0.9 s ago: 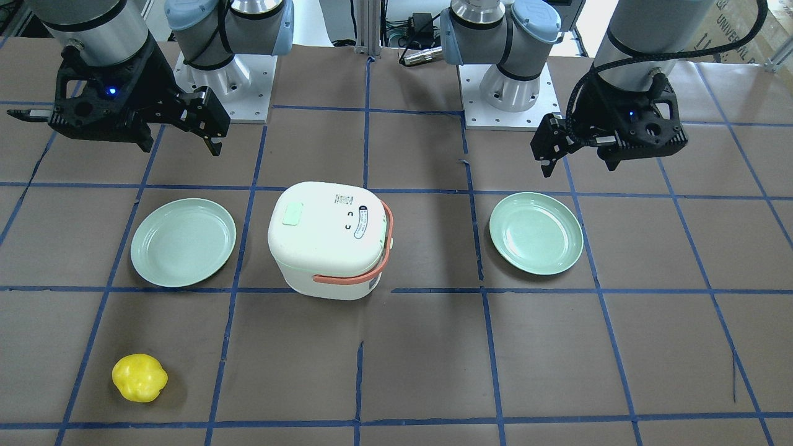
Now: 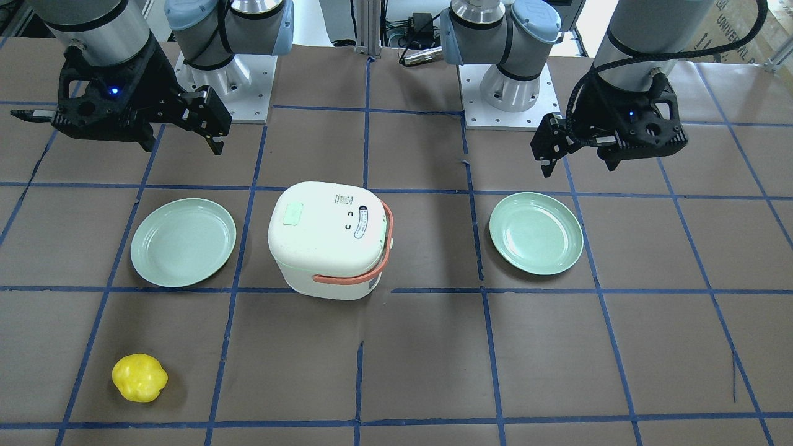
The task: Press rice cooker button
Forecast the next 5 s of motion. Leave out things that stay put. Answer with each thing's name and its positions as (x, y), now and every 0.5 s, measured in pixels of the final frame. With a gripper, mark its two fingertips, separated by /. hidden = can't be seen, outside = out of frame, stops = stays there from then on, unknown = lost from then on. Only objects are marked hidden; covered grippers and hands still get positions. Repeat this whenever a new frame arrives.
robot's right gripper: (217, 152)/(155, 148) (216, 155)/(155, 149) (216, 159)/(154, 153) (215, 163)/(156, 157) (202, 163)/(188, 162) (236, 163)/(233, 163) (268, 164)/(268, 164) (287, 178)/(287, 177) (291, 190)/(291, 190) (293, 194)/(293, 194) (296, 202)/(295, 202)

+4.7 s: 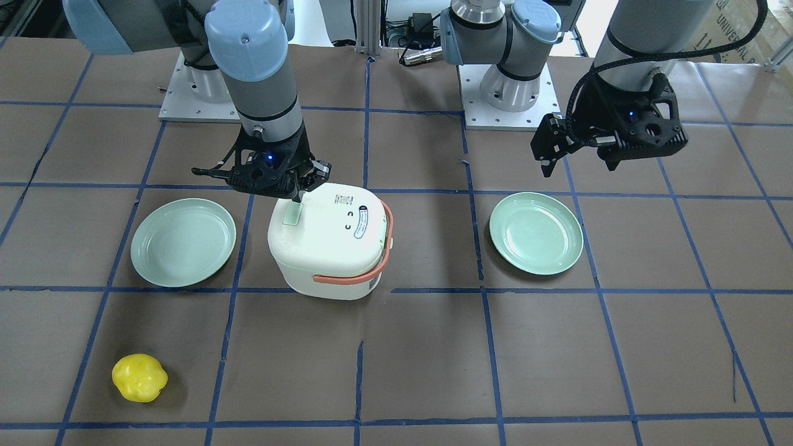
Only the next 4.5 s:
robot's right gripper: (296, 198)/(296, 198) (294, 203)/(294, 203) (293, 205)/(293, 205) (293, 205)/(293, 205) (293, 206)/(293, 206) (294, 201)/(293, 201) (250, 181)/(238, 179) (208, 164)/(162, 159) (207, 161)/(144, 153) (205, 160)/(141, 151)

